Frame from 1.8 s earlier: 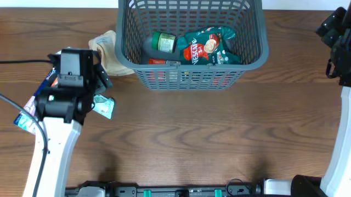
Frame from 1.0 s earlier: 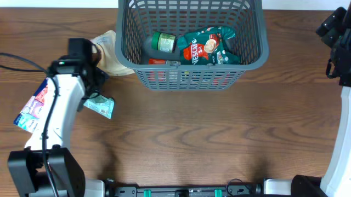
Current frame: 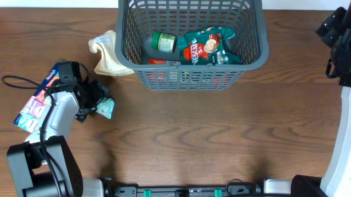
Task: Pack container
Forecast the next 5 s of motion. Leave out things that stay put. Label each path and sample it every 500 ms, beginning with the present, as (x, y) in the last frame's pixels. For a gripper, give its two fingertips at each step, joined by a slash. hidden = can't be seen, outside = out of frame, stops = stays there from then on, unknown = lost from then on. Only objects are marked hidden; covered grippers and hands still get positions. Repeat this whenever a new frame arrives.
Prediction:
small teal packet: (98, 105) (98, 105) (99, 105) (87, 67) (101, 27) (151, 22) (167, 30) (173, 38) (179, 46) stops
left gripper: (108, 92)/(82, 120) (110, 93)/(86, 121) (103, 99)/(93, 112) (91, 68)/(85, 75) (104, 30)/(100, 37) (154, 22)/(149, 29) (151, 16)/(150, 28) (134, 9)/(136, 28) (116, 2)/(123, 27) (87, 14)/(103, 36) (58, 30)/(74, 49)

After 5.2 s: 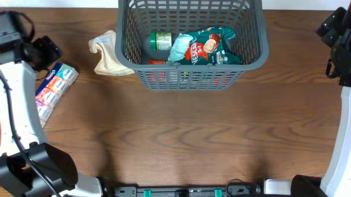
multicolour tissue multipack: (46, 98) (46, 98) (46, 98) (46, 97) (45, 96) (45, 94) (46, 92) (49, 86) (30, 32) (134, 15) (163, 25)
left gripper: (45, 37)/(60, 55) (33, 43)/(52, 70) (33, 49)/(53, 84) (47, 55)/(64, 92) (49, 54)/(64, 91) (52, 53)/(64, 88) (52, 60)/(63, 84) (48, 63)/(61, 77) (16, 14)/(30, 27) (122, 3)/(128, 16) (159, 4)/(169, 11)

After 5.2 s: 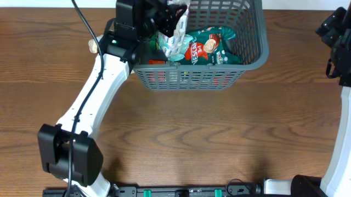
multicolour tissue multipack: (174, 28) (184, 32) (193, 40) stops
left gripper: (173, 4)/(185, 8) (172, 2)/(194, 21) (163, 1)/(185, 8) (122, 13)/(141, 27) (80, 25)/(98, 47) (84, 31)/(97, 52) (100, 26)/(111, 44) (99, 28)/(114, 42) (101, 37)/(115, 49) (103, 39)/(115, 51) (106, 41)/(115, 52)

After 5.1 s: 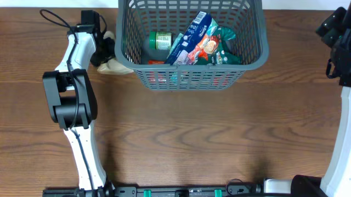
cream pouch: (113, 54) (113, 56) (78, 30) (120, 26) (151, 25) (167, 28) (167, 44) (164, 47) stops
left gripper: (106, 41)/(115, 53) (108, 45)/(115, 54) (65, 14)/(73, 25) (108, 8)/(109, 22) (144, 8)/(142, 21) (167, 10)/(169, 21) (177, 3)/(183, 30) (150, 2)/(161, 26) (90, 1)/(106, 24) stops

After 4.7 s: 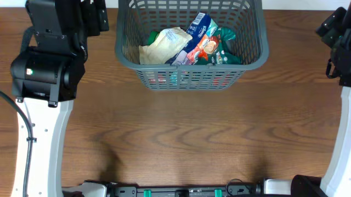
left gripper: (90, 1)/(106, 26) (90, 1)/(106, 26) (52, 3)/(85, 8) (29, 66)/(90, 58) (44, 111)/(104, 94) (53, 120)/(109, 103) (59, 122)/(112, 106) (65, 124)/(114, 109) (71, 126)/(117, 113) (73, 126)/(119, 113) (81, 121)/(120, 114)

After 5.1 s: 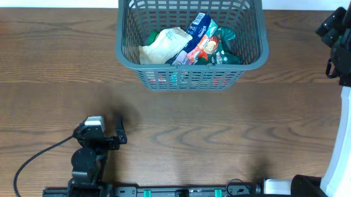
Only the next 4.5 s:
left gripper: (82, 120)/(120, 115) (87, 116)/(121, 116) stops
right gripper: (318, 32)/(340, 9) (318, 32)/(340, 9) (318, 32)/(340, 9) (318, 32)/(340, 9) (333, 49)/(348, 33) (319, 65)/(350, 71) (290, 83)/(333, 90) (257, 102)/(303, 96) (247, 106)/(291, 100) (243, 107)/(283, 103)

